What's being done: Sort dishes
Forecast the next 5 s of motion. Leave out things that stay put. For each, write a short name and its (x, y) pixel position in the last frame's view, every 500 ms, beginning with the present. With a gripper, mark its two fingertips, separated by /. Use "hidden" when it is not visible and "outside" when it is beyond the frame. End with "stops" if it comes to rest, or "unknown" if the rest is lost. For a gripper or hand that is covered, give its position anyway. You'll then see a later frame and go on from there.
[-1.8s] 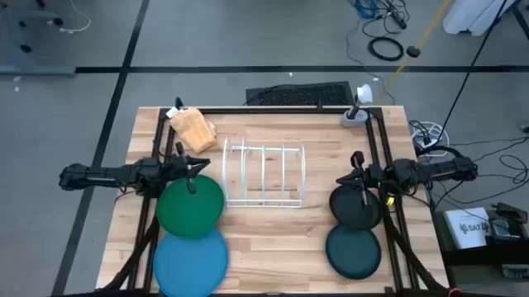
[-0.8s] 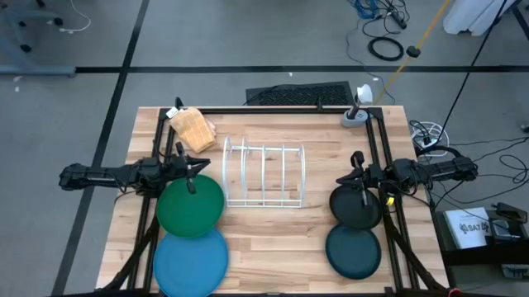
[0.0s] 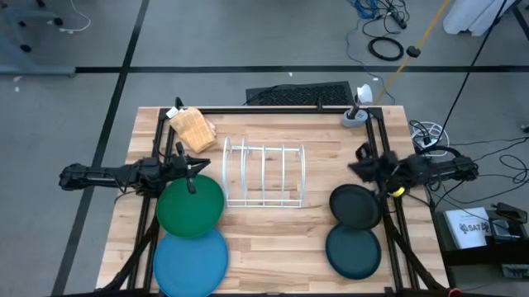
green plate: (190, 206) (190, 206) (190, 206) (190, 206) (190, 206) (190, 206) (190, 206) (191, 206) (194, 203) (188, 204) (177, 200)
robot's left gripper: (209, 160)/(210, 162) (209, 160)/(210, 162) (208, 157)/(209, 160) (209, 162)/(209, 164) (209, 172)/(208, 175) (210, 173)/(209, 176) (210, 169)/(210, 172) (210, 169)/(210, 171) (210, 169)/(210, 171) (198, 161)/(197, 163) (128, 143)/(124, 153)
robot's right gripper: (348, 164)/(348, 164) (335, 160)/(335, 160) (296, 166)/(296, 166) (237, 195)/(237, 195) (200, 227)/(200, 227) (211, 235)/(208, 228) (213, 230)/(210, 222) (215, 225)/(212, 219) (213, 222)/(213, 222) (207, 225)/(207, 225) (198, 228)/(198, 228)

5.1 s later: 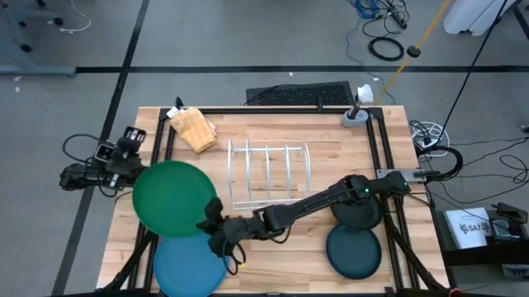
green plate: (175, 199) (189, 198) (222, 195) (271, 170) (263, 186) (231, 168) (225, 148) (241, 140) (247, 137) (243, 145) (241, 153)
robot's left gripper: (123, 142)/(118, 153) (135, 153)/(131, 165) (179, 160)/(176, 170) (189, 164)/(186, 173) (192, 162)/(190, 171) (192, 160)/(190, 170) (194, 161)/(192, 171) (200, 164)/(198, 172) (200, 150)/(201, 159) stops
robot's right gripper: (196, 226)/(196, 226) (210, 225)/(210, 225) (243, 229)/(243, 229) (285, 210)/(285, 209) (295, 211)/(295, 211) (241, 226)/(241, 225) (248, 139)/(248, 139) (287, 144)/(287, 144) (250, 171)/(250, 170) (242, 172)/(242, 172) (238, 175)/(238, 174)

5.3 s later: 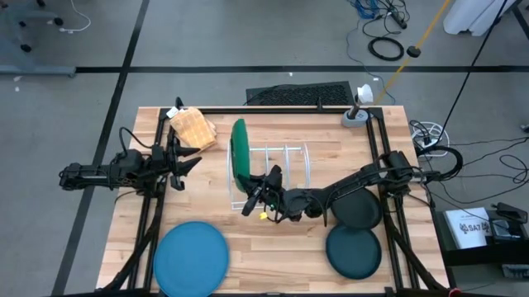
green plate: (241, 156) (241, 177) (241, 167) stops
robot's left gripper: (199, 149)/(201, 158) (199, 149)/(200, 158) (199, 149)/(200, 158) (199, 149)/(200, 157) (199, 150)/(200, 159) (199, 150)/(200, 159) (199, 151)/(200, 159) (199, 149)/(201, 157) (205, 156)/(205, 164) (212, 160)/(213, 168) (213, 160)/(213, 168)
robot's right gripper: (237, 174)/(239, 173) (235, 174)/(241, 168) (235, 160)/(241, 154) (228, 159)/(238, 151) (226, 164)/(234, 154) (228, 164)/(238, 152) (220, 165)/(231, 150) (225, 242)/(223, 226) (226, 264)/(221, 251) (225, 278)/(218, 268) (226, 275)/(219, 266)

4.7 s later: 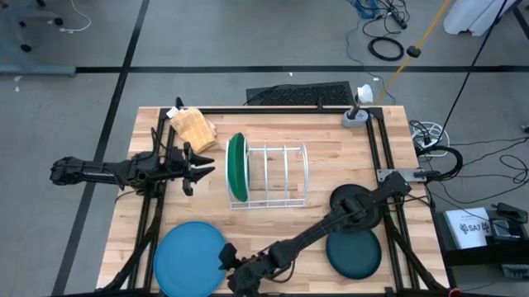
blue plate: (191, 260) (191, 260) (196, 253) (201, 246) (202, 235) (202, 220) (201, 205) (192, 180) (178, 148) (202, 116) (241, 90)
robot's left gripper: (213, 160)/(213, 168) (213, 159)/(213, 167) (212, 159)/(213, 166) (212, 159)/(213, 166) (207, 160)/(205, 169) (149, 176)/(141, 186) (124, 183)/(116, 192) (135, 184)/(127, 193) (141, 184)/(132, 193) (154, 189)/(145, 197) (164, 191)/(154, 198)
robot's right gripper: (226, 278)/(219, 269) (227, 274)/(220, 265) (225, 270)/(222, 267) (223, 269)/(223, 269) (222, 274)/(222, 274) (218, 277)/(218, 277) (209, 265)/(209, 265) (203, 241)/(203, 241) (189, 198)/(189, 198) (194, 166)/(194, 166) (245, 131)/(245, 131)

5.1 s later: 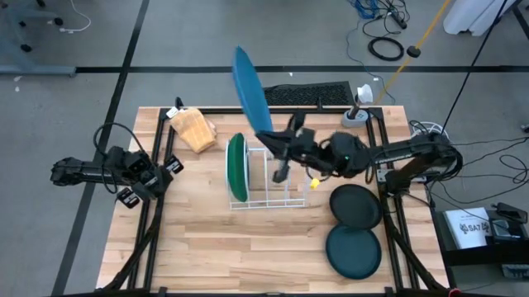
blue plate: (252, 92) (260, 131) (254, 148) (252, 161) (255, 166) stops
robot's left gripper: (165, 190)/(155, 198) (172, 177)/(165, 186) (174, 164)/(169, 175) (172, 162)/(168, 172) (173, 163)/(168, 173) (174, 163)/(168, 173) (179, 165)/(174, 175) (183, 163)/(178, 173) stops
robot's right gripper: (255, 134)/(255, 134) (269, 166)/(269, 166) (256, 178)/(256, 178) (253, 180)/(253, 180) (253, 180)/(256, 177) (254, 183)/(261, 174) (283, 206)/(291, 194) (295, 233)/(299, 224) (328, 220)/(334, 213) (341, 225)/(347, 218) (343, 228)/(349, 221)

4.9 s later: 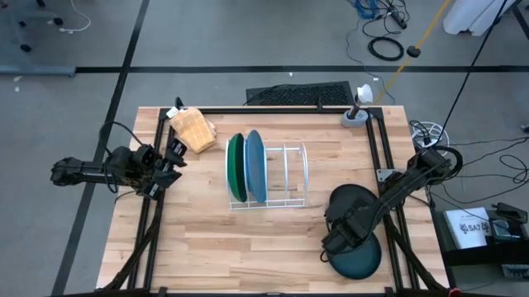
blue plate: (256, 167) (256, 167) (256, 167) (256, 167) (256, 167) (256, 167) (252, 166) (250, 166) (249, 166) stops
black plate: (355, 207) (342, 205) (329, 202) (310, 191) (287, 174) (269, 161) (270, 163) (270, 170) (269, 173) (264, 171) (267, 168)
white wire dish rack: (267, 174) (267, 174) (267, 174) (267, 174) (267, 174) (267, 174) (263, 173) (261, 173) (260, 173) stops
robot's right gripper: (343, 227)/(348, 220) (341, 229)/(342, 228) (328, 221)/(328, 221) (293, 222)/(293, 222) (273, 198)/(273, 198) (261, 181)/(261, 181) (262, 177)/(262, 177) (261, 179)/(263, 178) (256, 180)/(262, 175) (251, 177)/(256, 170) (259, 175)/(264, 169)

